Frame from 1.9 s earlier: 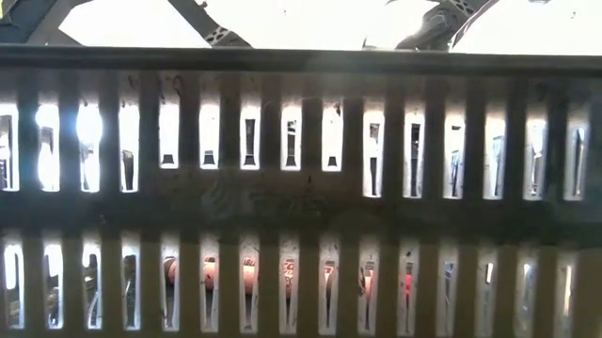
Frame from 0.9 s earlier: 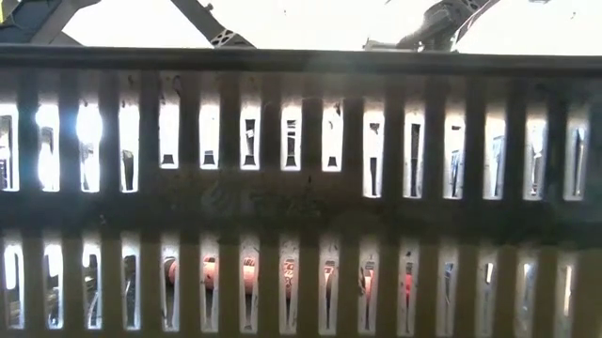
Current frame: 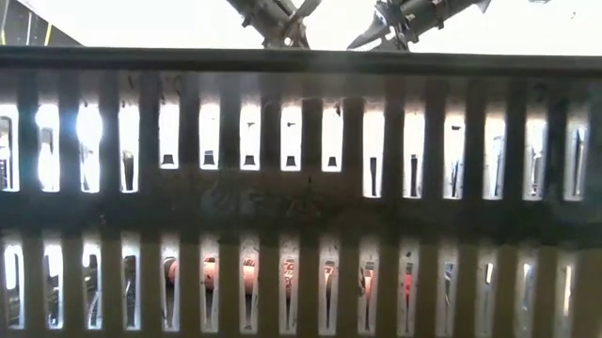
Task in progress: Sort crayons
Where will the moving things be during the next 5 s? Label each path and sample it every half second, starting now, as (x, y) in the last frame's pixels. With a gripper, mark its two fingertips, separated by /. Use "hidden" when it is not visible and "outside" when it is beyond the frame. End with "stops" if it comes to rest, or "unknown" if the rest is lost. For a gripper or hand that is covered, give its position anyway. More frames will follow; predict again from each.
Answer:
left gripper: (288, 75)/(318, 68) (256, 58)/(333, 54) (259, 56)/(339, 41) (262, 54)/(342, 35) (258, 56)/(338, 46) (264, 62)/(327, 58) (284, 75)/(307, 69) (281, 81)/(299, 77) (271, 92)/(287, 88) (234, 113)/(252, 112) (209, 136)/(228, 135)
right gripper: (346, 49)/(390, 77) (336, 31)/(339, 54) (338, 30)/(340, 48) (337, 31)/(340, 43) (343, 39)/(386, 51) (408, 45)/(466, 54) (564, 47)/(597, 49) outside outside outside outside

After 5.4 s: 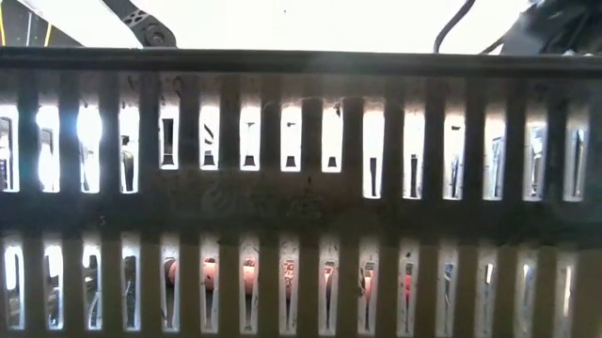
left gripper: (193, 155)/(212, 152) (182, 155)/(203, 152) (181, 155)/(201, 152) (181, 155)/(201, 152) (181, 155)/(201, 152) (181, 155)/(201, 152) (179, 152)/(201, 149) (183, 127)/(208, 121) (214, 87)/(242, 79) (221, 74)/(253, 64) outside
right gripper: (522, 94)/(560, 99) (506, 92)/(544, 97) (503, 89)/(541, 94) (503, 89)/(541, 94) (503, 89)/(541, 94) (495, 89)/(533, 94) (470, 90)/(508, 95) (379, 91)/(415, 96) (341, 69)/(371, 82) (339, 57)/(368, 74) (338, 53)/(362, 66)

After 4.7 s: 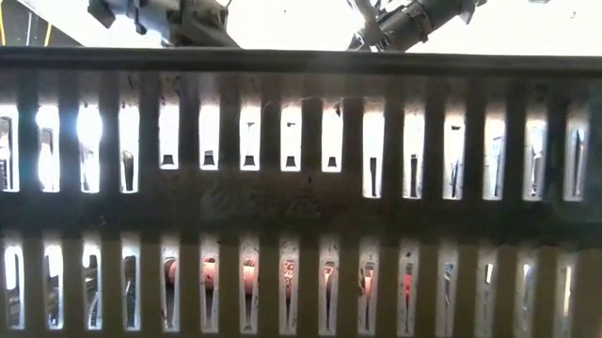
red crayon: hidden hidden (248, 12) (273, 263) hidden hidden hidden hidden hidden hidden hidden
left gripper: (221, 70)/(256, 60) outside (221, 21)/(243, 30) (226, 80)/(277, 70) (235, 80)/(287, 64) (221, 122)/(263, 115) (183, 152)/(212, 148) (172, 157)/(198, 154) (173, 159)/(199, 157) (175, 157)/(200, 155) (179, 142)/(201, 139)
right gripper: (340, 56)/(369, 73) (337, 50)/(358, 61) (346, 43)/(357, 56) (354, 41)/(359, 54) (356, 49)/(369, 60) (357, 66)/(378, 75) (372, 103)/(395, 108) (395, 117)/(419, 121) stops

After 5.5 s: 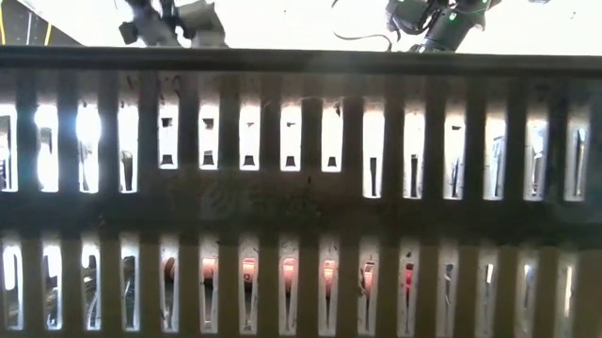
red crayon: hidden hidden (293, 50) (307, 54) hidden hidden hidden hidden hidden hidden hidden
left gripper: (183, 127)/(202, 124) (207, 106)/(223, 102) (239, 76)/(253, 68) (260, 76)/(287, 67) (256, 97)/(299, 89) (255, 130)/(292, 125) (230, 153)/(261, 150) (193, 154)/(220, 151) (172, 153)/(198, 151) (179, 156)/(202, 154) (185, 159)/(207, 157)
right gripper: (395, 116)/(419, 120) (395, 114)/(419, 118) (396, 111)/(420, 115) (397, 111)/(420, 115) (397, 111)/(420, 115) (397, 111)/(420, 115) (399, 114)/(423, 118) (404, 121)/(428, 124) stops

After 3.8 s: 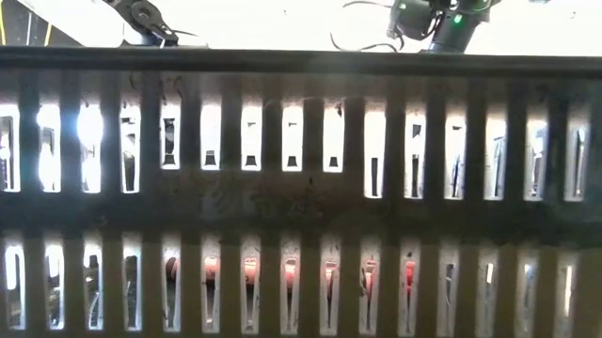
left gripper: (169, 152)/(196, 150) (176, 155)/(200, 153) (183, 157)/(205, 156) (186, 159)/(207, 157) (177, 156)/(198, 154) (180, 139)/(203, 134) (210, 100)/(234, 92) (247, 74)/(270, 65) (268, 69)/(288, 60) (273, 68)/(293, 58) (273, 68)/(293, 58)
right gripper: (406, 124)/(430, 128) (406, 124)/(430, 128) (406, 124)/(430, 128) (406, 124)/(430, 128) (406, 124)/(430, 128) (389, 114)/(412, 119) (347, 86)/(369, 95) (321, 65)/(340, 77) (312, 59)/(331, 72) (306, 56)/(324, 69) (302, 56)/(320, 69)

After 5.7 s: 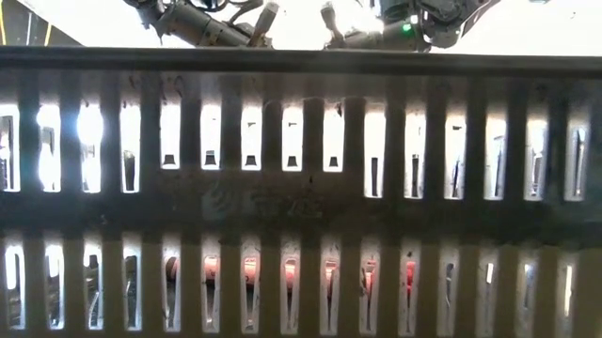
red crayon: hidden hidden hidden hidden hidden hidden hidden (362, 99) (325, 71) (283, 185) (259, 276)
left gripper: (269, 71)/(290, 62) (249, 92)/(273, 83) (232, 117)/(258, 108) (221, 129)/(249, 121) (221, 122)/(248, 114) (221, 120)/(247, 113) (198, 110)/(226, 104) (185, 80)/(219, 71) (180, 69)/(217, 59) (173, 68)/(211, 58) (172, 93)/(207, 83)
right gripper: (309, 60)/(325, 71) (353, 86)/(376, 94) outside outside outside outside (442, 113)/(461, 117) (340, 74)/(367, 90) (307, 44)/(323, 63) (304, 29)/(343, 56) (327, 51)/(368, 71)

